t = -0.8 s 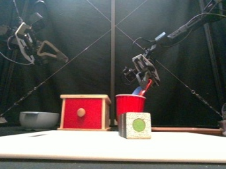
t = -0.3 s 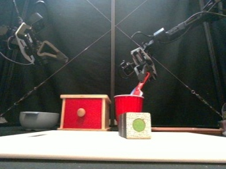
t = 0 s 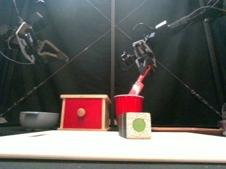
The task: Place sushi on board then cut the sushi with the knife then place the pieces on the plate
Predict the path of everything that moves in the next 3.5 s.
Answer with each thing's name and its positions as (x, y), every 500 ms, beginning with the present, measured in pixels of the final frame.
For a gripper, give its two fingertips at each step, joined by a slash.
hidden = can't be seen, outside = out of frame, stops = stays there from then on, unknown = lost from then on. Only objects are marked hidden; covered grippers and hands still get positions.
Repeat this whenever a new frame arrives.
red plastic knife: (137, 87) (138, 68) (138, 54) (139, 60) (134, 69) (130, 75) (128, 80) (124, 85)
robot's left gripper: (61, 61)/(61, 61) (62, 57)/(62, 57) (63, 51)/(63, 51) (64, 44)/(64, 44) (65, 50)/(61, 42) (72, 64)/(66, 55) (84, 80)/(78, 71) (93, 90)/(88, 82)
robot's right gripper: (139, 74)/(141, 77) (146, 55)/(147, 58) (151, 42)/(152, 46) (158, 50)/(157, 54) (158, 54)/(156, 57) (155, 62)/(153, 65) (153, 65)/(151, 68) (150, 69)/(148, 71)

